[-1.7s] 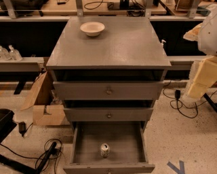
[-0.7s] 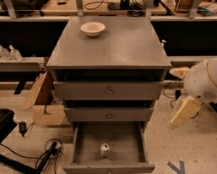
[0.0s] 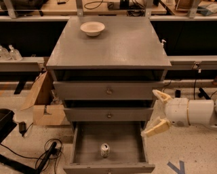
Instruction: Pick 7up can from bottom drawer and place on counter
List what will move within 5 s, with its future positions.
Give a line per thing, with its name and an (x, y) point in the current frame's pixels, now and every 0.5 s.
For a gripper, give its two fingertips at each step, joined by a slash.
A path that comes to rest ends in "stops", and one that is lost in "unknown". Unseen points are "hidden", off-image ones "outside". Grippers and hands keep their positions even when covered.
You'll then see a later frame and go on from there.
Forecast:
robot gripper: (153, 91)/(142, 134) (149, 92)/(137, 134) (138, 94)/(126, 134) (126, 100)/(114, 135) (119, 108)/(109, 141) (120, 114)/(110, 145) (118, 118)/(110, 149) (115, 125)/(109, 154) (113, 129)/(107, 158) (110, 133)/(105, 160) (108, 134)/(104, 161)

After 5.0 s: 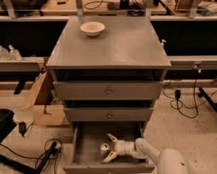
7up can: (105, 150) (105, 150) (106, 147) (109, 144) (111, 141) (117, 123) (124, 108) (128, 99) (127, 92) (123, 71) (116, 53)
robot gripper: (108, 134)/(104, 161) (104, 138)/(101, 156) (104, 138)/(102, 151) (106, 135)/(104, 148) (107, 133)/(105, 144) (114, 113)/(112, 125) (120, 98)/(117, 108) (124, 88)/(121, 99) (123, 81)/(120, 91) (118, 59)/(115, 69) (111, 41)/(107, 50)

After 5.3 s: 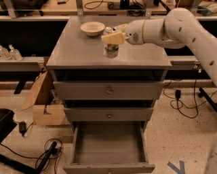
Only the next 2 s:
7up can: (111, 42) (109, 39) (108, 40) (110, 42) (110, 42)

